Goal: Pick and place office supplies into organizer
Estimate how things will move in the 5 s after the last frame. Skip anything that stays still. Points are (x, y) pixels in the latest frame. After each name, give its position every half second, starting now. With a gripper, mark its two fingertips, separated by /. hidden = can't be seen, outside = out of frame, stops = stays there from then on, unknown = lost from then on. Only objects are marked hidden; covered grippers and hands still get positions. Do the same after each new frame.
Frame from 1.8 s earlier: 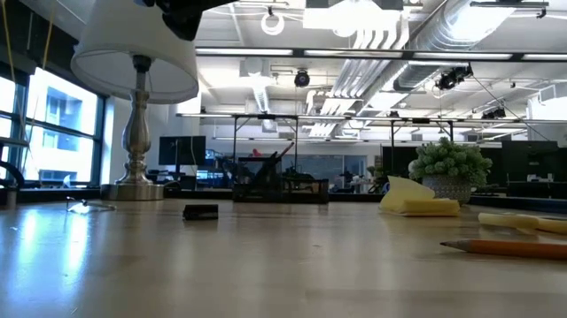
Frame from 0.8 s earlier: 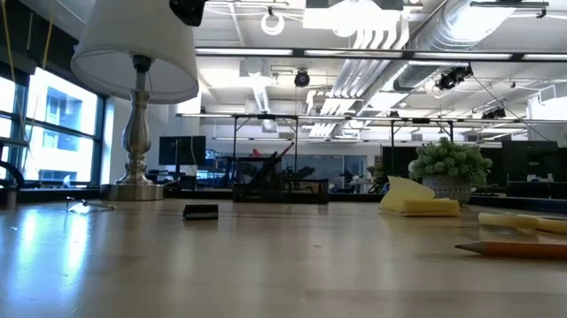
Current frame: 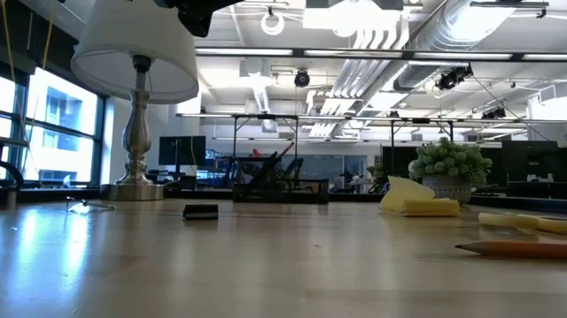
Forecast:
orange pencil: (530, 250) (519, 242) (491, 213) (459, 182) (433, 163) (386, 222) (345, 226) (312, 230) (311, 229) (307, 227) (308, 225)
black binder clip: (201, 212) (201, 212) (201, 212) (201, 212) (201, 212) (201, 212) (201, 212) (201, 212) (201, 212) (189, 212) (141, 213)
robot's left gripper: outside outside outside outside (337, 23)/(336, 29) (390, 61)/(390, 74) (308, 168)/(292, 180) (287, 207)/(270, 214) (293, 224)/(276, 232) (301, 235)/(295, 240) (312, 227)/(312, 228)
robot's right gripper: outside outside outside (547, 202)/(546, 202) (480, 131)/(480, 131) (463, 120)/(463, 121) (465, 108)/(464, 108) (480, 184)/(475, 184) (480, 187)/(475, 186) (473, 180)/(470, 180) (478, 193)/(472, 192)

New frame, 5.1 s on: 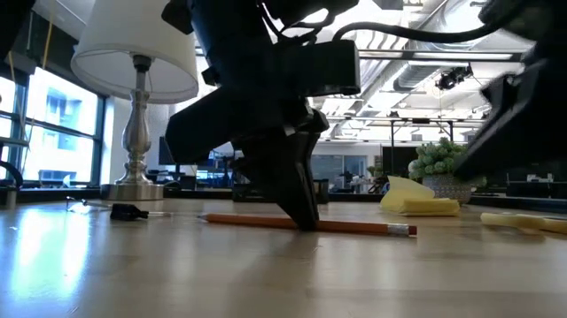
orange pencil: (308, 224) (315, 211) (365, 239) (352, 252) (340, 265) (361, 253) (403, 166) (394, 79) (380, 78) (378, 76) (368, 77)
robot's left gripper: (313, 226)/(313, 227) (324, 213)/(324, 213) (366, 103)/(366, 103) (337, 122)/(337, 122) (315, 130)/(314, 130) (306, 132)/(306, 132) (305, 17)/(305, 17) (343, 27)/(343, 40) (347, 61)/(356, 96) (360, 82)/(364, 93) (355, 92)/(355, 93)
robot's right gripper: (460, 176)/(455, 175) (480, 135)/(471, 134) (525, 90)/(511, 100) outside/(503, 192) outside/(498, 284) outside/(507, 316) (501, 142)/(500, 142) (451, 60)/(451, 61) (433, 64)/(432, 65) (432, 63)/(432, 63) (426, 61)/(426, 62)

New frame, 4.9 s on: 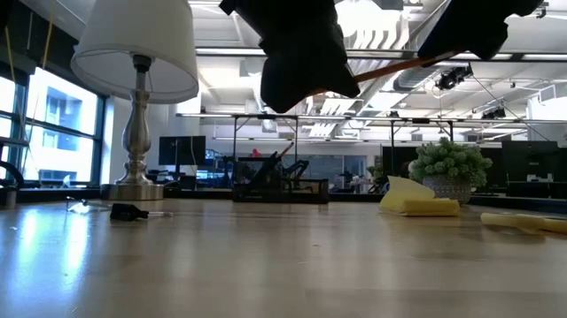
orange pencil: (376, 74) (350, 84) (374, 73) (362, 19) (360, 15) (360, 13) (360, 13) (359, 15) stops
robot's left gripper: (355, 91)/(355, 93) (338, 103)/(338, 103) (386, 91)/(386, 91) outside outside outside stops
robot's right gripper: (427, 61)/(427, 62) outside outside outside outside outside outside outside outside outside outside

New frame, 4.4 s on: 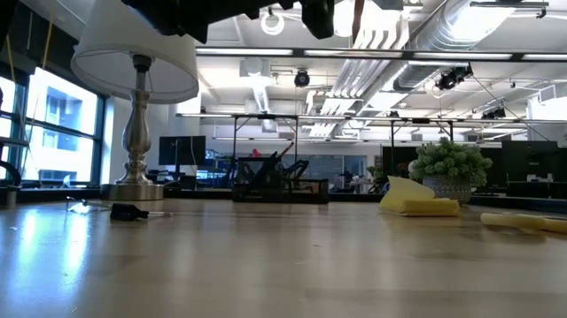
orange pencil: (358, 15) (357, 17) (356, 19) (354, 20) (349, 20) (343, 19) (342, 23) (360, 33) (316, 61) (278, 92) (272, 123)
robot's left gripper: outside outside outside outside outside outside outside (341, 11)/outside outside outside (234, 3)/(234, 2)
robot's right gripper: outside outside outside outside outside outside outside outside (303, 15)/(303, 16) (269, 73)/(270, 74) (256, 114)/(256, 114)

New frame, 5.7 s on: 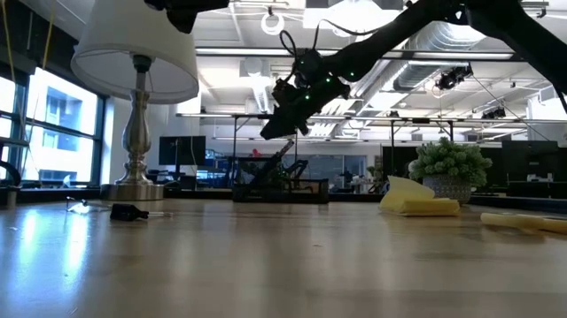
shiny binder clip: (85, 206) (85, 206) (85, 206) (85, 206) (85, 206) (85, 206) (85, 206) (85, 206) (85, 206) (100, 194) (183, 148)
robot's left gripper: (230, 3)/(229, 3) (208, 54)/(207, 53) (157, 107)/(161, 107) (141, 142)/(145, 145) (131, 174)/(133, 177) (97, 192)/(104, 192) (72, 198)/(82, 198) (76, 196)/(84, 198) (67, 208)/(71, 213) (75, 209)/(77, 213) (188, 143)/(191, 145)
robot's right gripper: (260, 134)/(264, 136) (269, 95)/(269, 103) (250, 64)/(247, 69) (297, 41)/(283, 49) (303, 41)/(285, 51) (293, 54)/(278, 63) (295, 65)/(281, 74) (296, 66)/(281, 75) (296, 68)/(281, 78) (297, 73)/(283, 83) (297, 83)/(284, 94)

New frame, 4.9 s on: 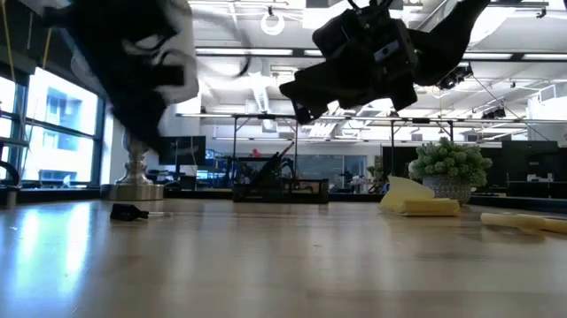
black binder clip: (132, 213) (132, 213) (132, 213) (132, 213) (132, 213) (132, 213) (132, 213) (132, 213) (132, 213) (171, 195) (195, 185)
shiny binder clip: (169, 151) (240, 135) (262, 161) (265, 182) (265, 193) stops
robot's left gripper: (162, 160)/(164, 163) (234, 133)/(238, 135) (255, 157)/(259, 161) (254, 166)/(259, 173) (236, 164)/(243, 167) (169, 159)/(175, 159) (129, 157)/(146, 158) (114, 216)/(140, 219) (116, 217)/(144, 221) (141, 214)/(148, 216) (232, 155)/(236, 159)
robot's right gripper: (297, 79)/(283, 89) (302, 98)/(289, 108) (294, 95)/(281, 104) (298, 100)/(285, 108) (301, 104)/(287, 113) (306, 112)/(292, 122) (318, 119)/(303, 130) (318, 120)/(303, 130) (321, 124)/(306, 134) (317, 118)/(302, 128) (309, 120)/(295, 129)

